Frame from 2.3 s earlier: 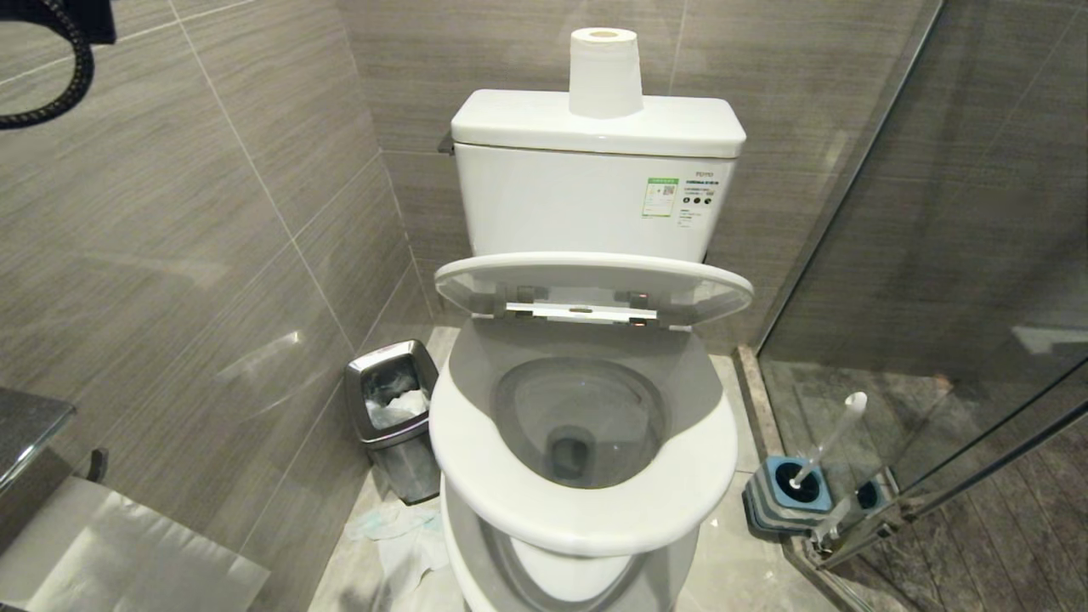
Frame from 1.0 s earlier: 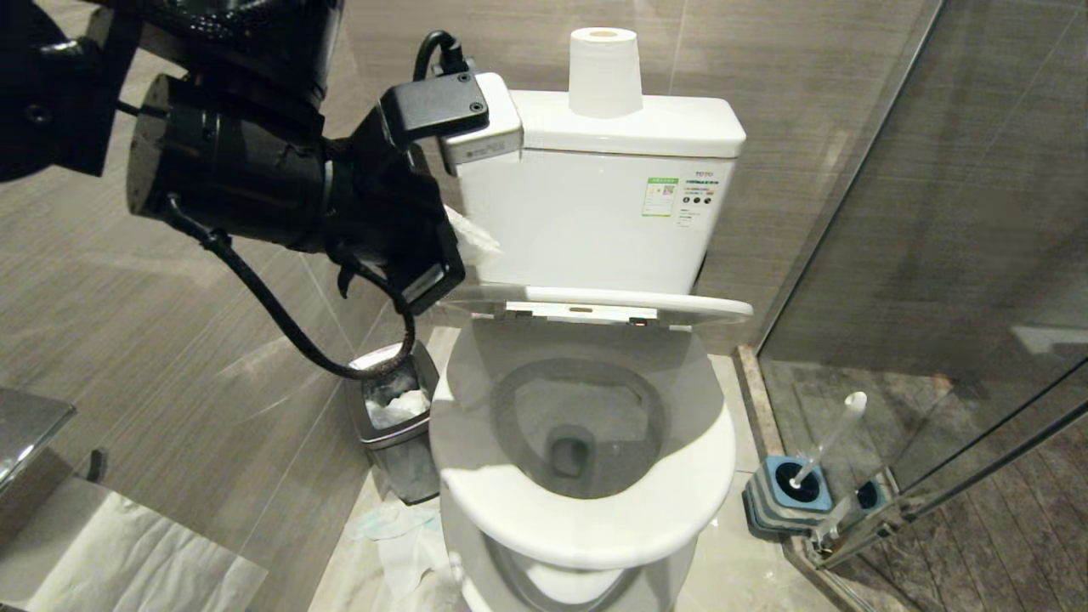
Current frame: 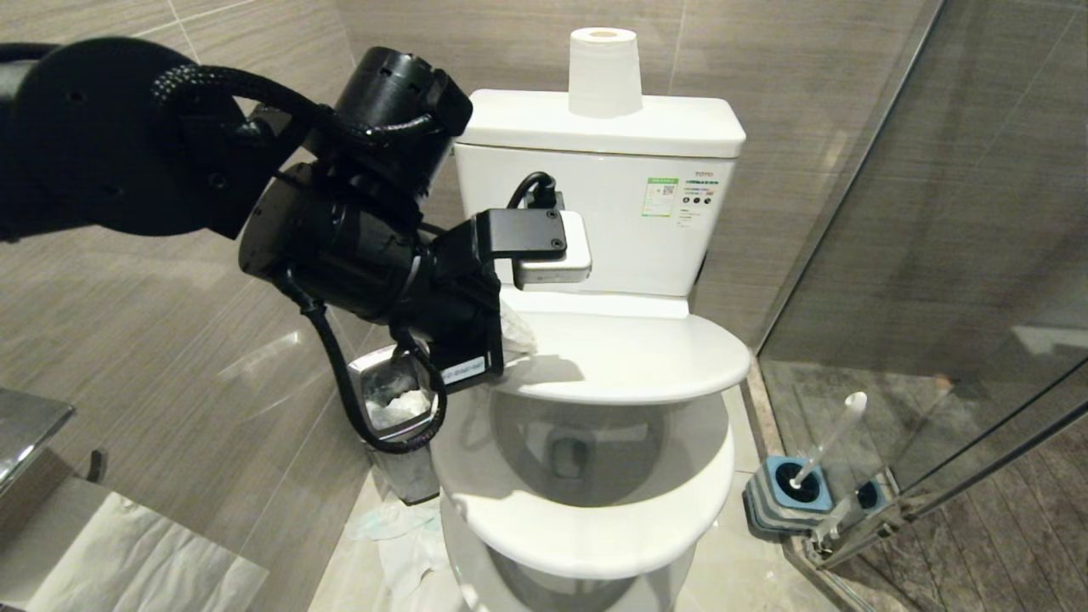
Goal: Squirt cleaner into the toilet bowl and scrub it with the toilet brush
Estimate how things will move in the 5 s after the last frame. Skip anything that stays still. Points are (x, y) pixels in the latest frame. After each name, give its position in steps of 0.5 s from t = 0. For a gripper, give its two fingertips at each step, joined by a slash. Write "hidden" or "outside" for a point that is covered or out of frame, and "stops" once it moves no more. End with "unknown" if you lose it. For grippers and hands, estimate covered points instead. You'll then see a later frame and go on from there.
white toilet lid: (593, 347) (590, 382) (587, 415) (585, 427) (583, 438) (581, 444) (580, 448) stops
robot's left gripper: (529, 337)/(529, 339) (549, 398)/(549, 400) (560, 454)/(560, 457) (564, 491)/(564, 494) (571, 500)/(571, 503) (609, 489)/(609, 492) (616, 513)/(616, 516) (639, 506)/(639, 509) (649, 505)/(650, 507) (658, 503)/(658, 505) (658, 511)/(658, 513)

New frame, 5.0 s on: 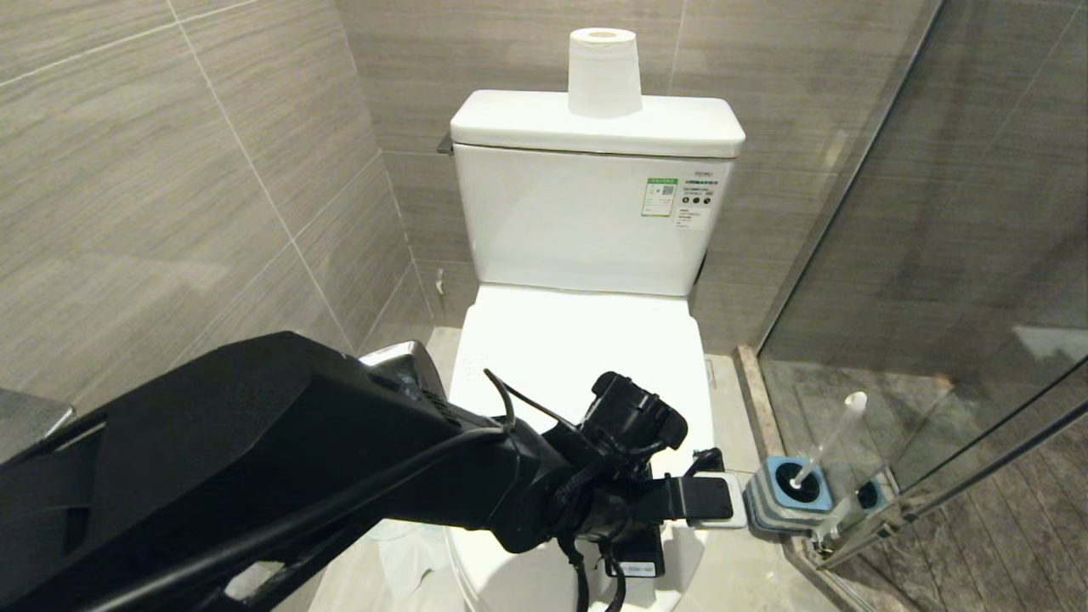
robot's left gripper: (658, 511)/(658, 513) (662, 513)/(662, 515) (658, 519)/(659, 522) (659, 521)/(660, 524) (656, 483)/(657, 485) (613, 363)/(615, 365) (450, 265)/(452, 267) (114, 269)/(117, 271) outside outside outside

